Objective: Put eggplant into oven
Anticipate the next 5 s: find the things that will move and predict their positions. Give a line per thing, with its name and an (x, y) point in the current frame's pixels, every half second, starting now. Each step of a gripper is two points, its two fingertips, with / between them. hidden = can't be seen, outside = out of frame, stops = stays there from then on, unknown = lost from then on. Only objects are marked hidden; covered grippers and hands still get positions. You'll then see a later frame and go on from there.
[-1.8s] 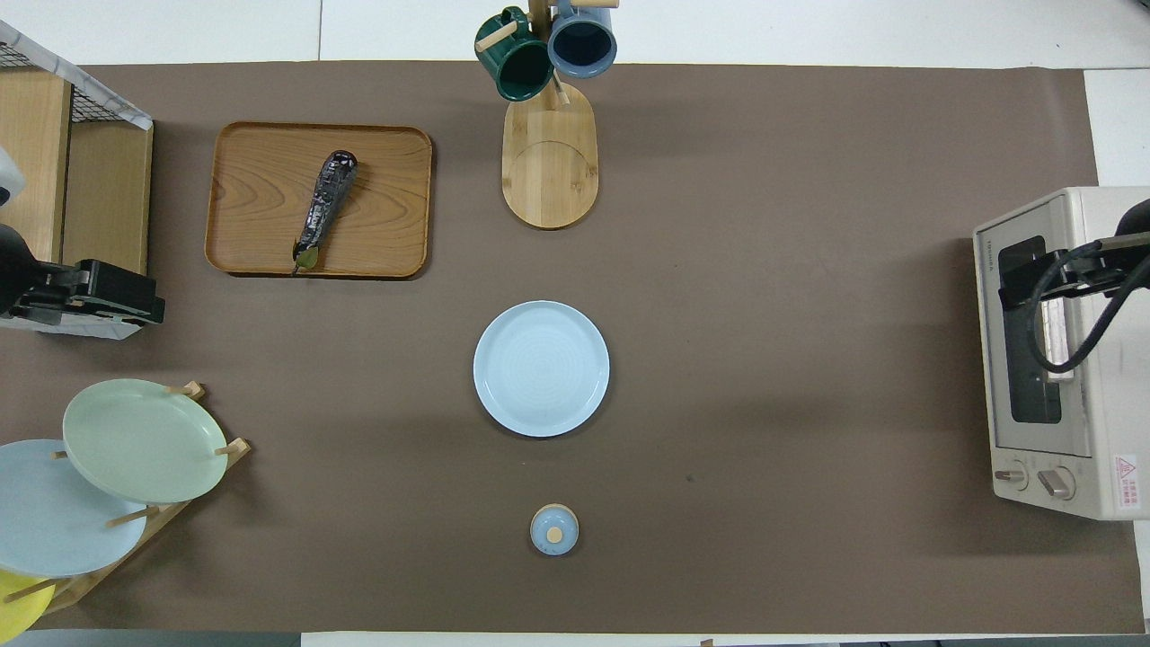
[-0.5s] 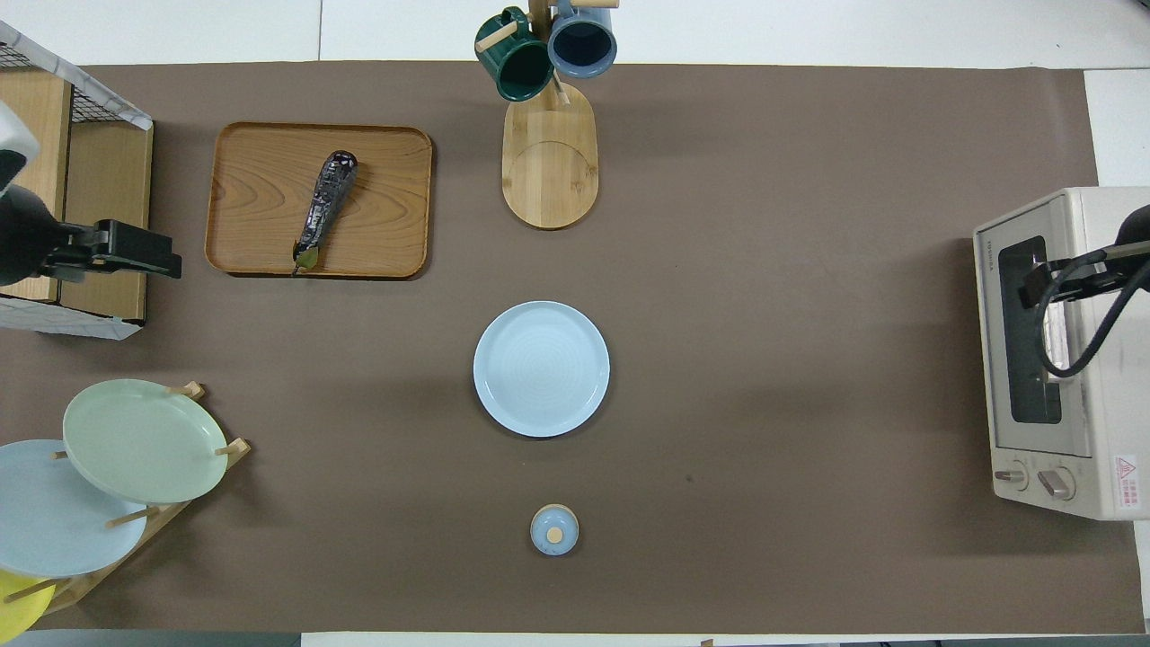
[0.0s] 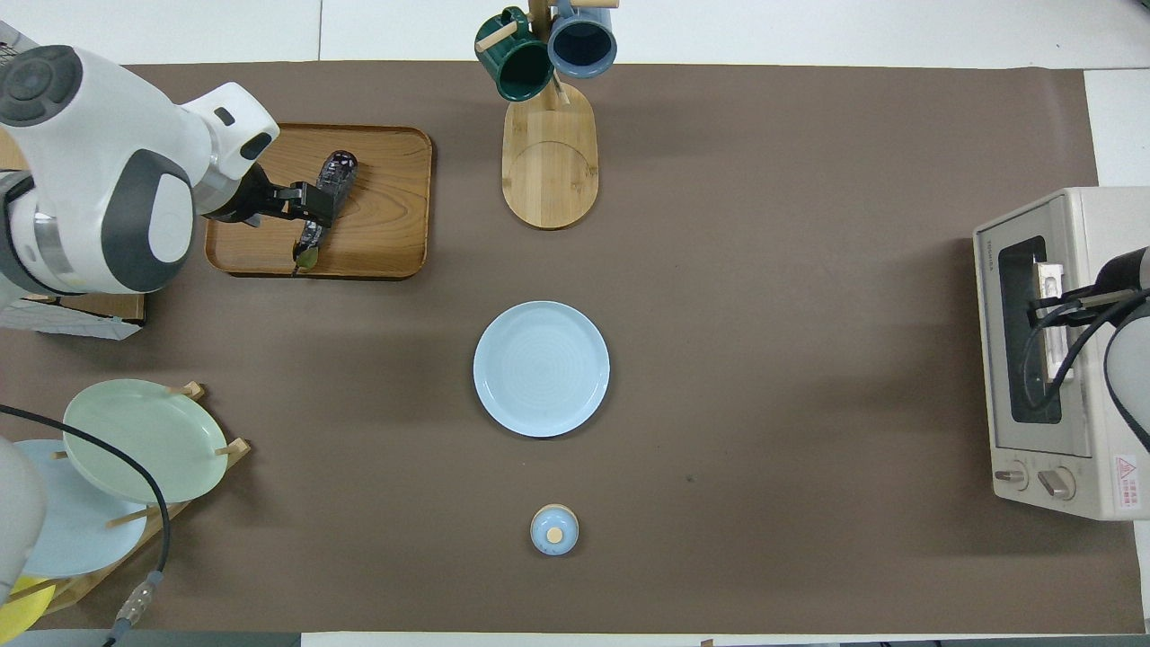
dark purple eggplant: (325, 210) (325, 210) (325, 210) (325, 210) (325, 210) (326, 206) (344, 213) (501, 343) (550, 395) stops
oven door with glass window: (1033, 327) (1033, 327) (1017, 327) (1000, 328) (970, 331) (942, 335) (938, 336) stops
robot's left gripper: (319, 215)/(253, 215) (340, 215)/(279, 208) (340, 220)/(282, 205) (346, 221)/(291, 203) (338, 223)/(301, 210) (328, 209)/(311, 204) (359, 240)/(338, 237) (514, 345)/(493, 342) (555, 398)/(535, 396) (547, 380)/(499, 375) (384, 296)/(314, 290)
robot's right gripper: (1039, 317)/(1038, 317) (1043, 325)/(1043, 326) (1012, 328)/(1011, 328) (965, 332)/(965, 332) (904, 330)/(904, 330) (863, 335)/(862, 335) (857, 336)/(857, 336) (856, 336)/(855, 336) (852, 343)/(852, 343) (840, 350)/(840, 350) (765, 349)/(755, 350)

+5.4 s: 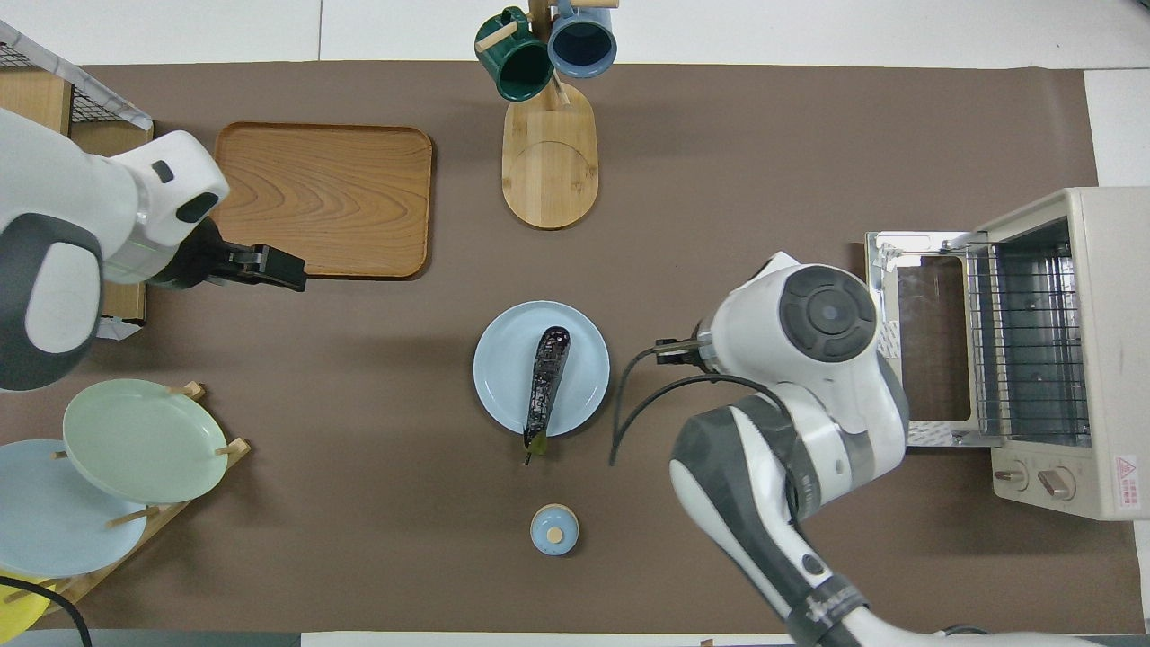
dark purple eggplant: (546, 386) (546, 386) (546, 386) (548, 385) (572, 384) hidden hidden hidden hidden hidden hidden
light blue plate: (541, 368) (541, 368) (541, 368) (544, 367) (568, 374) hidden hidden (1014, 338) (1030, 343) (1033, 341) hidden
robot's left gripper: (255, 272)/(180, 269) (161, 285)/(68, 280) (161, 286)/(65, 282) (169, 298)/(74, 294) (170, 298)/(75, 294) (170, 300)/(76, 296) (171, 301)/(77, 297) (171, 301)/(77, 297) (167, 300)/(72, 297) stops
robot's right gripper: (634, 361)/(620, 362) (471, 372)/(444, 373) (490, 378)/(462, 381) (497, 390)/(471, 393) (508, 394)/(505, 395) (640, 315)/(638, 315) (856, 318)/(854, 318) (955, 345)/(953, 345) (968, 361)/(966, 362) (975, 361)/(948, 366) (858, 328)/(857, 328)

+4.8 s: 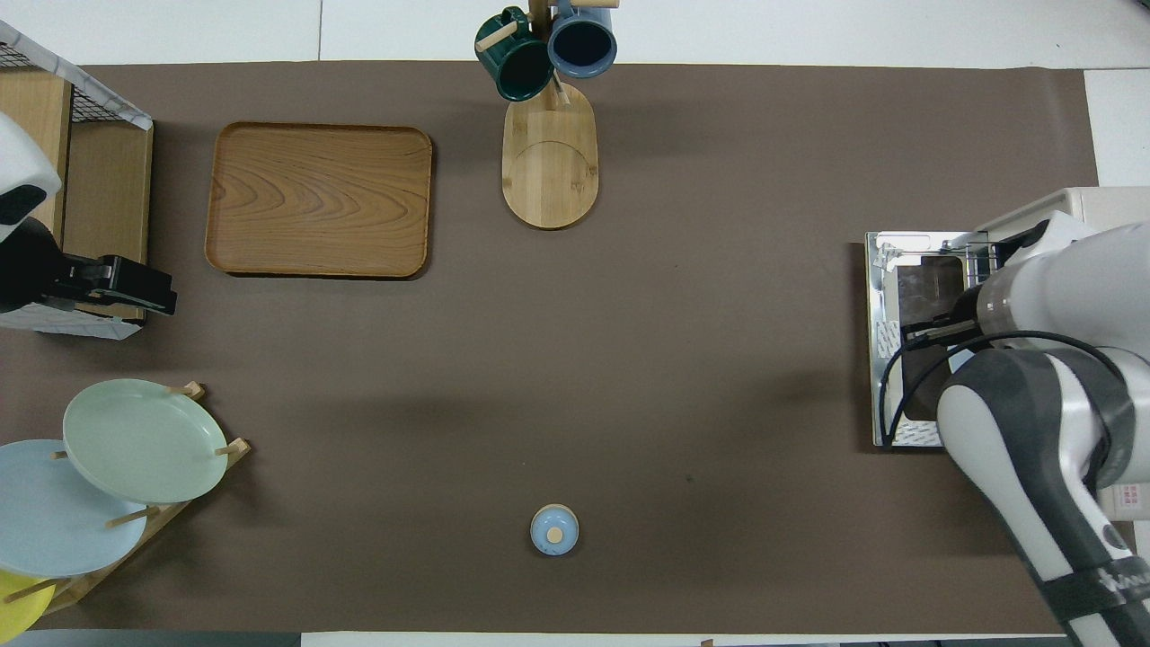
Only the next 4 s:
oven door with glass window: (931, 338) (931, 338) (931, 338) (935, 337) (993, 329) (1031, 327) stops
robot's right gripper: (914, 330)/(907, 332) (854, 334)/(854, 334) (856, 343)/(856, 343) (878, 329)/(878, 329) (979, 311)/(978, 311) (1050, 331)/(1045, 333) (1114, 306)/(1045, 324) (1140, 297)/(1044, 312) (1124, 291)/(1025, 307)

